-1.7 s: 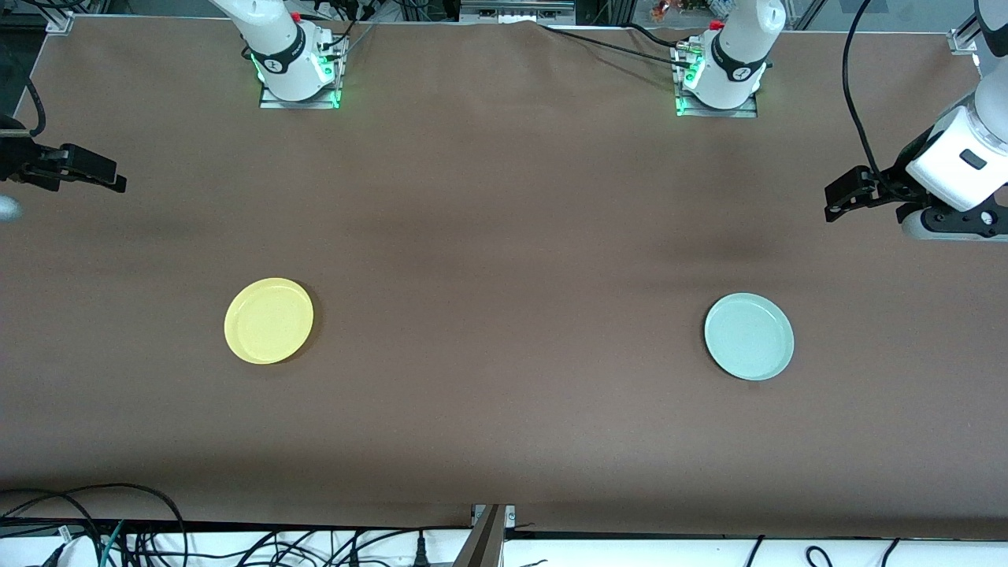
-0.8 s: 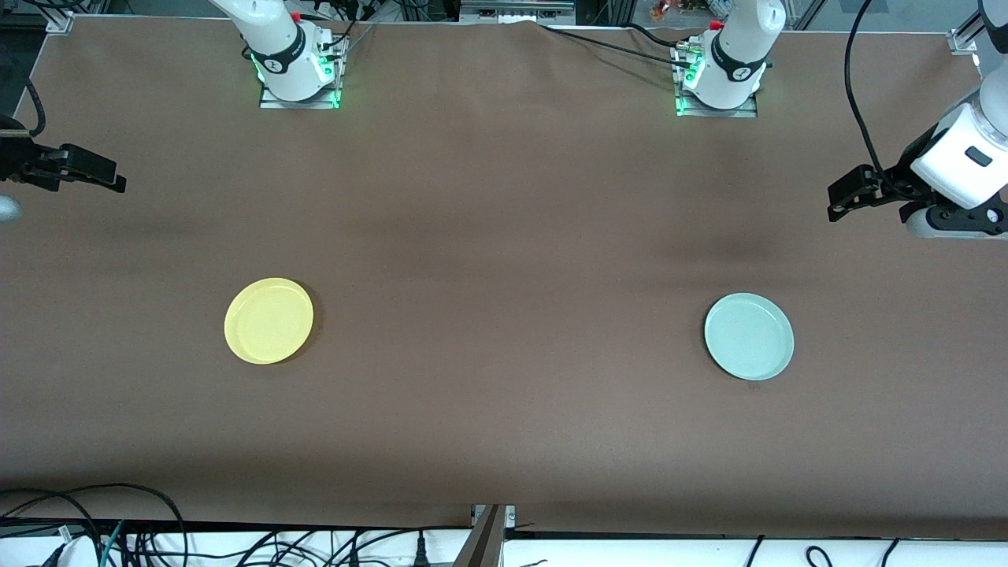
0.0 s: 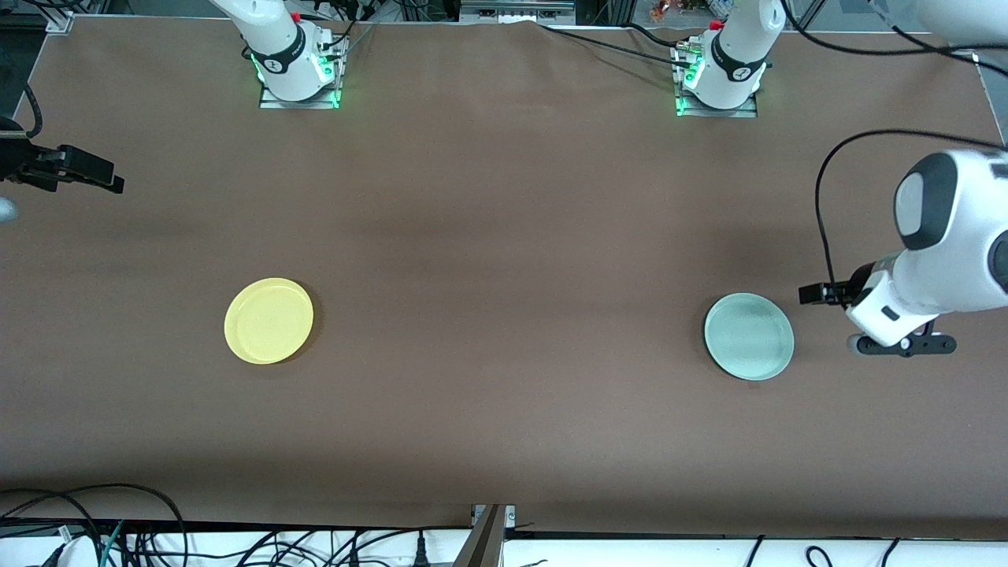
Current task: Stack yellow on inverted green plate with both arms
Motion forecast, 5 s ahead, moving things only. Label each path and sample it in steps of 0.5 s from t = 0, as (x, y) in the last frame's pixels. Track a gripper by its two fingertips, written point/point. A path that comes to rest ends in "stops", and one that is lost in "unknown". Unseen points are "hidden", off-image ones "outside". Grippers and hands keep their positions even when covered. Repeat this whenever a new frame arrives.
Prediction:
green plate: (748, 335) (748, 335) (748, 335) (746, 335) (744, 336) (717, 333) (671, 326) (628, 318) (593, 309) (562, 300) (553, 294)
robot's left gripper: (805, 298)/(859, 297) (784, 342)/(827, 339) (764, 340)/(804, 337) (774, 339)/(790, 339) (783, 337)/(785, 337) (783, 337)/(785, 337) (757, 337)/(759, 338) (665, 317)/(667, 317) (577, 303)/(578, 303) (567, 295)/(568, 295) (553, 285)/(554, 285)
robot's right gripper: (58, 185)/(119, 187) (58, 186)/(119, 187) (57, 185)/(118, 187) (49, 184)/(107, 188) (49, 184)/(107, 188) (49, 184)/(107, 188) (53, 186)/(111, 189) (59, 191)/(116, 194) (79, 217)/(132, 222) (120, 271)/(169, 277) (168, 308)/(206, 317)

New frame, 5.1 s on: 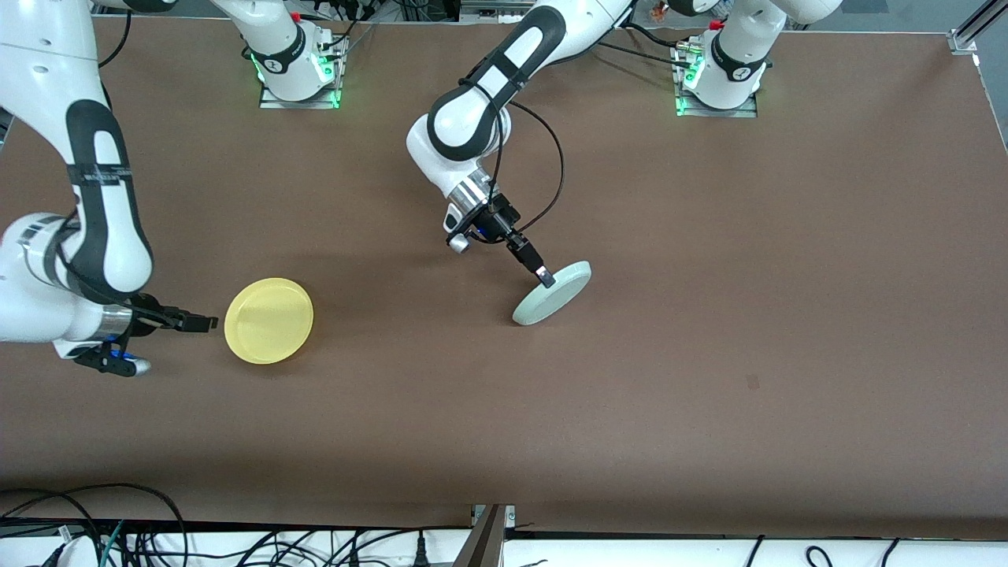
green plate: (551, 293) (539, 279) (531, 274) stops
yellow plate: (269, 320) (269, 320) (269, 319) (269, 318) (289, 321) (366, 315) (469, 284) (523, 262) stops
robot's left gripper: (553, 285)/(553, 285) (522, 262)/(530, 260) (481, 238)/(505, 229) (432, 246)/(473, 239) (468, 322)/(511, 299) (587, 328)/(628, 293) (739, 275)/(797, 262) (798, 225)/(860, 226) (811, 202)/(871, 202) (834, 199)/(896, 199) (852, 201)/(915, 200)
robot's right gripper: (176, 313)/(213, 322) (205, 313)/(240, 319) (213, 310)/(242, 313) (229, 311)/(232, 311) (234, 319)/(235, 319) (323, 310)/(324, 310) (437, 277)/(438, 277) (487, 246)/(488, 246) (484, 249)/(485, 249) (486, 252)/(486, 253) (478, 256)/(490, 258)

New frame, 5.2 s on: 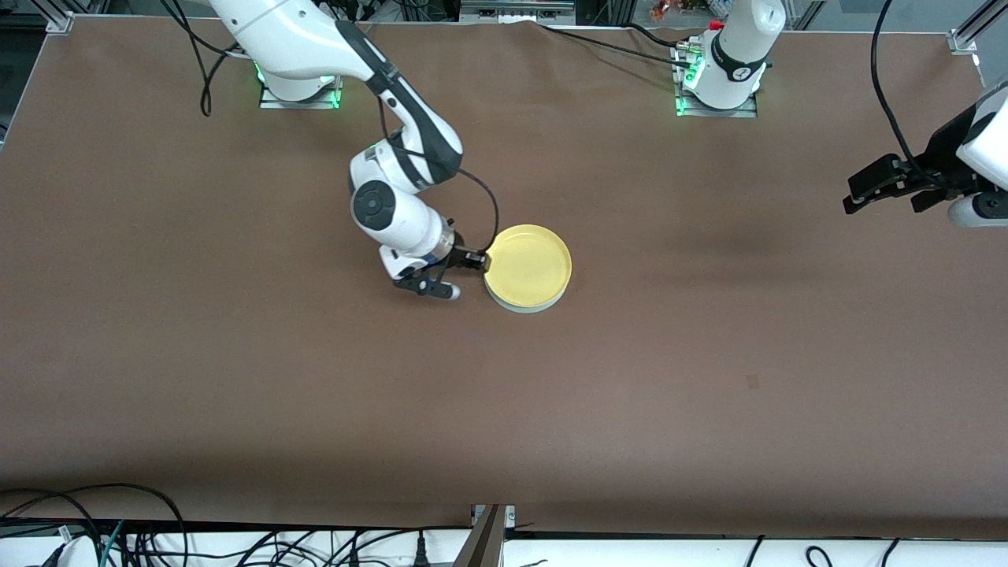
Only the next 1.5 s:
robot's right gripper: (462, 264)/(484, 269) (335, 283)/(380, 286) (199, 276)/(252, 275) (82, 210)/(147, 209)

